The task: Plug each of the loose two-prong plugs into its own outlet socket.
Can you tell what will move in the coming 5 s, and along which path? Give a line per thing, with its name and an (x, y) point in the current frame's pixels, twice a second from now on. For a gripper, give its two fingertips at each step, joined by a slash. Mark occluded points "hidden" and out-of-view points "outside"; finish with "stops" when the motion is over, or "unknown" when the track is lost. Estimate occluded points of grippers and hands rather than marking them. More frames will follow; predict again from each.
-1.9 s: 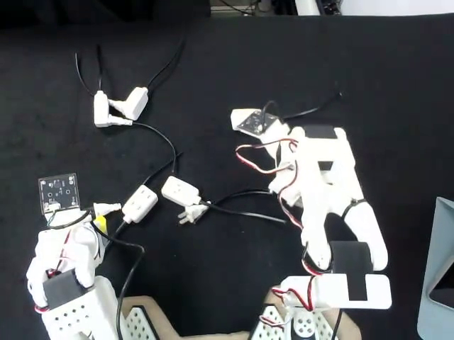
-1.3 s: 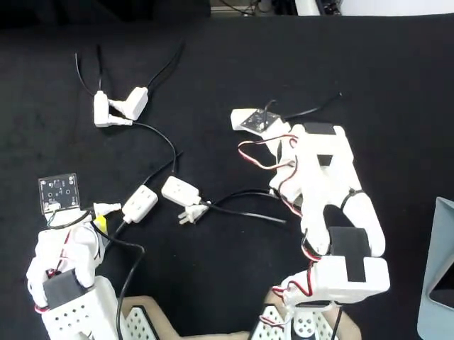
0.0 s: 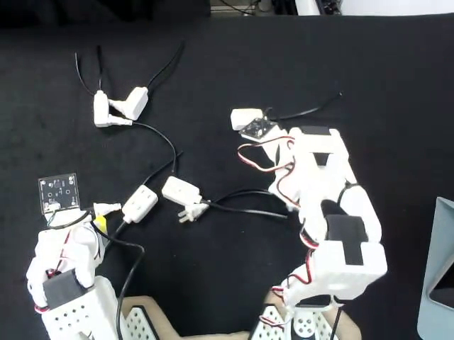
white two-prong plug with black cord: (285, 195) (292, 177) (281, 173) (234, 201) (235, 218) (235, 235) (234, 242) (226, 212) (219, 183) (201, 178) (177, 191)
left gripper: (101, 216)/(87, 216) (101, 216)/(87, 216) (101, 216)/(87, 216) (101, 216)/(87, 216) (101, 216)/(87, 216) (101, 216)/(87, 216) (101, 211)/(85, 212) (102, 186)/(80, 193) (103, 161)/(74, 173) (126, 154)/(92, 162) (164, 157)/(127, 155)
right gripper: (282, 200)/(289, 191) (289, 182)/(296, 172) (277, 178)/(284, 168) (230, 206)/(238, 196) (231, 223)/(238, 213) (232, 239)/(238, 229) (230, 246)/(237, 236) (219, 215)/(229, 206) (208, 184)/(222, 176) (189, 182)/(202, 171) (165, 198)/(175, 182)

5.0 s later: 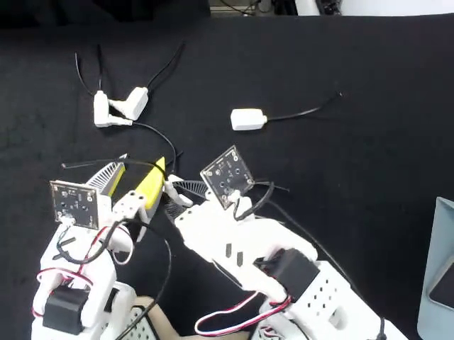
white two-prong plug with black cord: (177, 191) (183, 211) (164, 199) (150, 192) (144, 194) (142, 195) stops
left gripper: (164, 157)/(127, 155) (182, 183)/(146, 167) (103, 180)/(72, 188) (59, 181)/(30, 203) (65, 186)/(34, 207) (65, 186)/(34, 207) (65, 186)/(34, 207) (67, 187)/(36, 207) (104, 183)/(68, 197) (127, 192)/(90, 198) (145, 204)/(107, 202)
right gripper: (165, 198)/(175, 182) (174, 205)/(183, 189) (159, 201)/(168, 188) (147, 199)/(156, 188) (141, 200)/(150, 189) (140, 201)/(148, 190) (139, 202)/(147, 191) (138, 203)/(147, 192) (142, 200)/(155, 183) (165, 193)/(181, 177) (192, 185)/(210, 171)

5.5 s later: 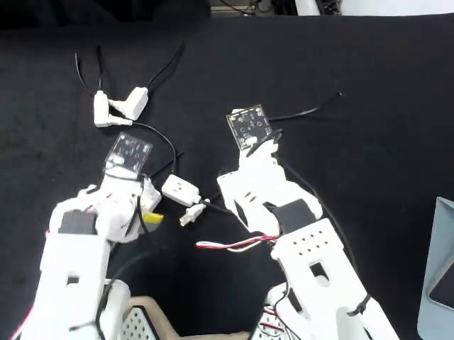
white two-prong plug with black cord: (141, 198) (140, 196) (127, 169) (111, 134) (103, 106) (118, 106) stops
white outlet socket with black cord: (144, 200) (140, 200) (126, 174) (110, 141) (102, 115) (118, 117) (118, 119) stops
white two-prong plug with black cord: (106, 209) (106, 209) (99, 199) (91, 187) (85, 177) stops
white outlet socket with black cord: (181, 191) (181, 191) (181, 191) (181, 191) (181, 191) (181, 191) (181, 191) (181, 191) (181, 191) (180, 186) (185, 179)
white two-prong plug with black cord: (194, 213) (194, 213) (194, 213) (194, 213) (194, 213) (194, 213) (194, 213) (194, 213) (194, 213) (194, 209) (198, 202)
left gripper: (162, 217)/(123, 205) (154, 206)/(125, 197) (140, 176)/(113, 169) (124, 141)/(98, 136) (116, 110)/(90, 108) (132, 104)/(99, 102) (130, 118)/(89, 112) (121, 140)/(80, 141) (109, 165)/(71, 174) (109, 168)/(72, 176) (110, 170)/(73, 177)
right gripper: (219, 177)/(240, 165) (219, 177)/(240, 166) (219, 177)/(240, 166) (219, 177)/(240, 166) (219, 177)/(240, 166) (219, 178)/(240, 168) (215, 189)/(236, 178) (201, 205)/(223, 193) (184, 212)/(208, 202) (184, 210)/(206, 202) (185, 208)/(209, 200)

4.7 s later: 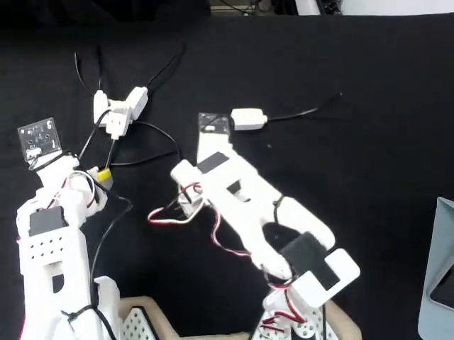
white outlet socket with black cord: (188, 178) (183, 180) (174, 188) (173, 189) (167, 184) (166, 175) (168, 182) (171, 188) stops
white two-prong plug with black cord: (199, 203) (198, 201) (196, 203) (195, 203) (192, 203) (193, 203) (201, 215) (209, 226) stops
left gripper: (110, 170)/(73, 177) (110, 170)/(73, 177) (101, 169)/(67, 179) stops
right gripper: (190, 206)/(214, 200) (182, 210)/(206, 200) (173, 210)/(198, 200) (174, 210)/(199, 201) (174, 208)/(197, 199) (179, 208)/(202, 199) (190, 221)/(209, 208) (201, 234)/(216, 217) (202, 234)/(221, 219) (202, 231)/(222, 219) (202, 230)/(222, 218)

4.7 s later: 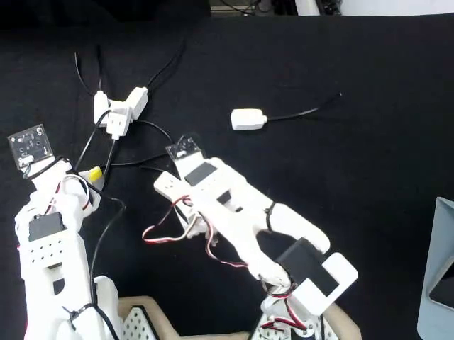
white outlet socket with black cord: (172, 189) (172, 189) (172, 189) (172, 189) (174, 189) (176, 190) (173, 181) (163, 160) (161, 152) (168, 159) (181, 167)
white two-prong plug with black cord: (211, 227) (211, 227) (212, 226) (213, 227) (212, 214) (211, 199) (206, 183) (197, 167) (194, 162) (200, 170) (199, 171)
left gripper: (100, 169)/(66, 180) (100, 169)/(66, 180) (100, 169)/(66, 180) (100, 169)/(66, 180) (100, 169)/(66, 180) (100, 169)/(66, 180) (103, 169)/(69, 179) (110, 170)/(75, 178) (121, 163)/(83, 169) (142, 151)/(99, 154) (165, 157)/(119, 154)
right gripper: (201, 230)/(221, 218) (202, 229)/(222, 218) (203, 228)/(223, 218) (205, 228)/(219, 220) (205, 217)/(217, 210) (205, 204)/(217, 197) (200, 190)/(213, 182) (190, 174)/(204, 165) (186, 169)/(202, 159) (189, 175)/(207, 166) (188, 176)/(206, 167)

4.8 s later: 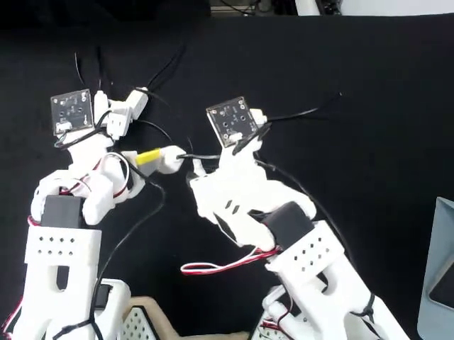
white outlet socket with black cord: (170, 159) (197, 179) (223, 199) stops
white two-prong plug with black cord: (200, 170) (199, 172) (197, 175) (197, 181) (191, 195) (186, 200) (181, 200) (172, 208) (172, 211) (177, 212) (222, 179)
left gripper: (161, 150)/(115, 149) (172, 167)/(124, 162) (183, 184)/(133, 175) (171, 181)/(122, 173) (163, 166)/(111, 164) (164, 162)/(108, 163) (167, 165)/(108, 167) (156, 167)/(102, 168) (154, 171)/(101, 170) (160, 176)/(105, 173) (165, 183)/(111, 176)
right gripper: (189, 176)/(207, 166) (187, 176)/(205, 167) (184, 176)/(204, 168) (183, 181)/(203, 173) (179, 200)/(195, 189) (175, 206)/(190, 195) (170, 206)/(186, 194) (160, 214)/(175, 200) (158, 216)/(174, 202) (162, 214)/(180, 202) (208, 179)/(227, 172)

